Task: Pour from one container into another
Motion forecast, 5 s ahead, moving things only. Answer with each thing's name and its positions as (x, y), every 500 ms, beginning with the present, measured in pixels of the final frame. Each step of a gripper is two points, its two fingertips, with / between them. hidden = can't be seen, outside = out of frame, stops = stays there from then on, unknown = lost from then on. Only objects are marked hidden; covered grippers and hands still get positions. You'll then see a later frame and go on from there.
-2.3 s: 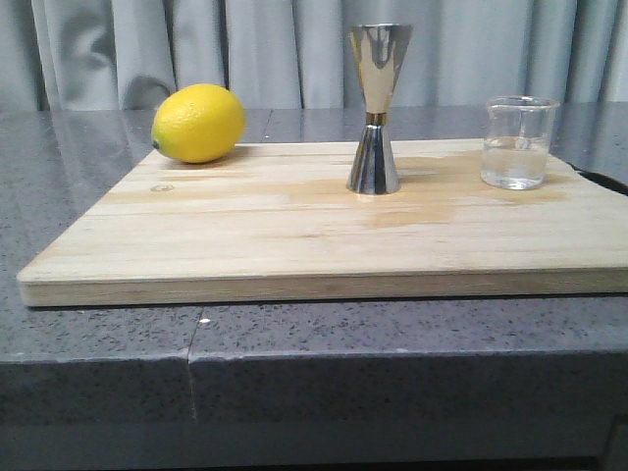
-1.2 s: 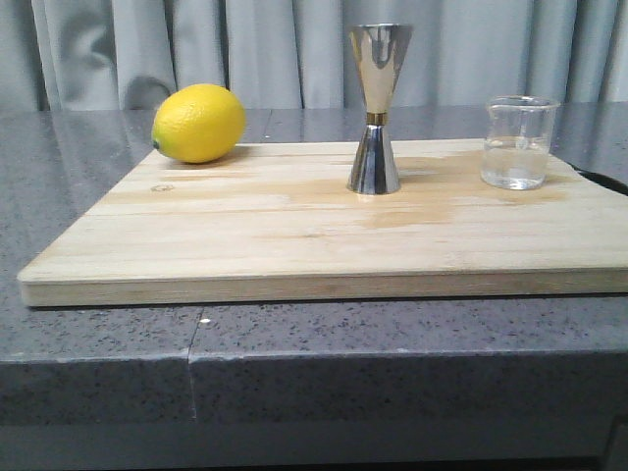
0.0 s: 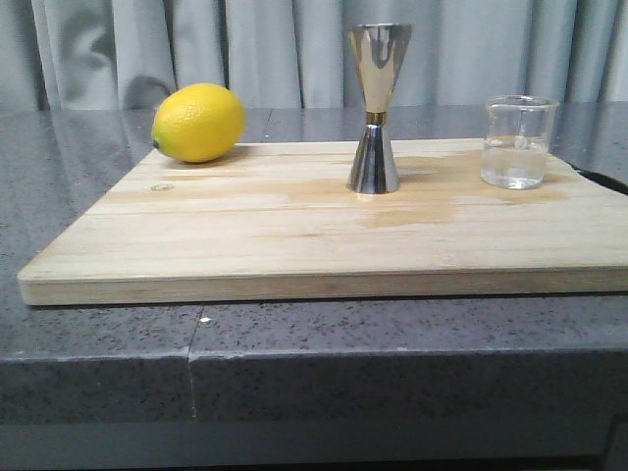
steel jigger: (377, 108) (377, 108) (377, 108) (377, 108) (377, 108) (377, 108) (377, 108) (379, 107) (386, 108) (372, 75) (343, 18)
robot's left gripper: outside outside outside (335, 71)/(409, 71) (359, 120)/(430, 123) (374, 86)/(446, 83) (376, 118)/(445, 119) (385, 110)/(439, 110) (400, 114)/(418, 115) (397, 80)/(414, 81) outside

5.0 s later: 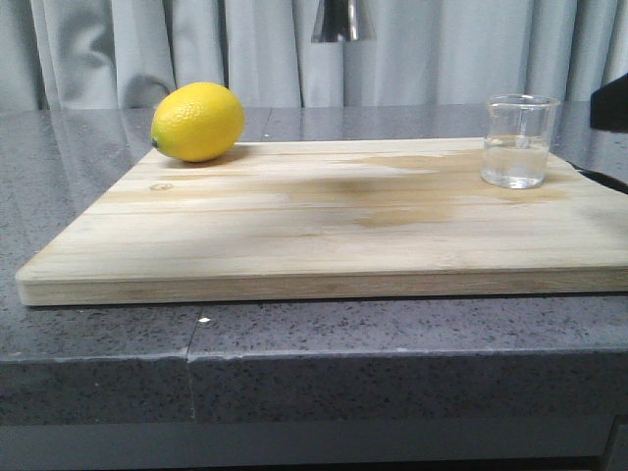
steel jigger: (343, 18) (340, 15) (337, 14) (335, 16) (333, 18) (332, 19) (331, 19) (335, 23) (346, 29) (350, 33) (354, 34)
small glass beaker: (518, 142) (518, 142) (518, 142) (518, 142) (518, 140) (519, 126) (520, 113) (521, 105) hidden hidden hidden
robot's right gripper: outside (587, 86)/outside (553, 117)/(626, 114) (530, 103)/(600, 99) (517, 106)/(584, 102) (522, 103)/(575, 100) (526, 103)/(567, 100) (519, 4)/outside outside outside outside

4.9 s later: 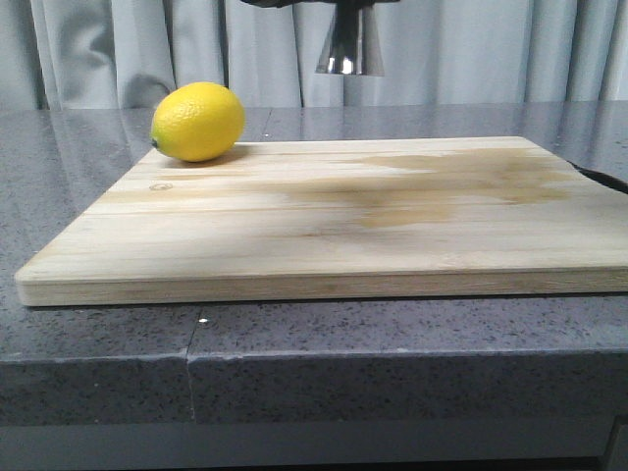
steel jigger: (351, 33) (364, 34) stops

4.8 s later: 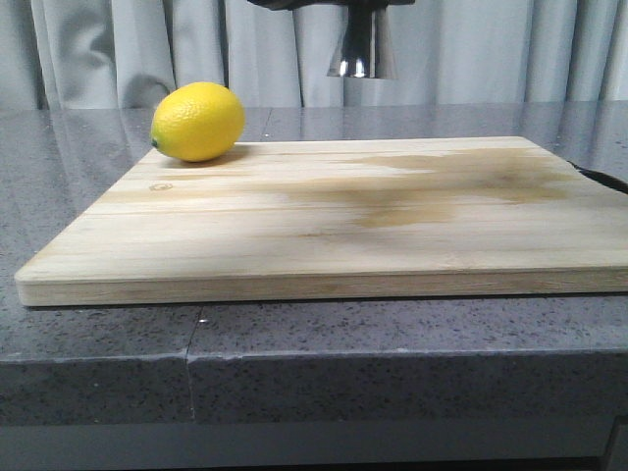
steel jigger: (363, 35) (363, 35) (363, 35) (363, 35) (363, 35) (359, 36) (341, 42) (323, 47) (312, 62) (320, 91) (326, 112)
small glass beaker: hidden hidden hidden (490, 57) (477, 127) stops
robot's left gripper: outside outside outside outside outside outside outside outside (334, 59)/(349, 58) (352, 118)/(366, 119) (351, 118)/(365, 119)
robot's right gripper: outside outside outside (501, 15)/(530, 13) (481, 95)/(505, 88) (477, 98)/(504, 91) (470, 72)/(508, 66) outside outside outside outside

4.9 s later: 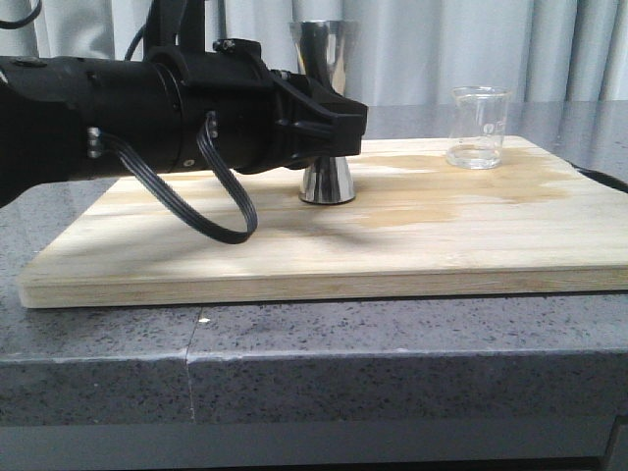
robot's left gripper: (351, 118)/(365, 119) (350, 121)/(364, 122) (350, 122)/(364, 123) (343, 126)/(370, 128) (331, 138)/(375, 144) (327, 139)/(371, 145) (302, 118)/(348, 122) outside outside outside outside

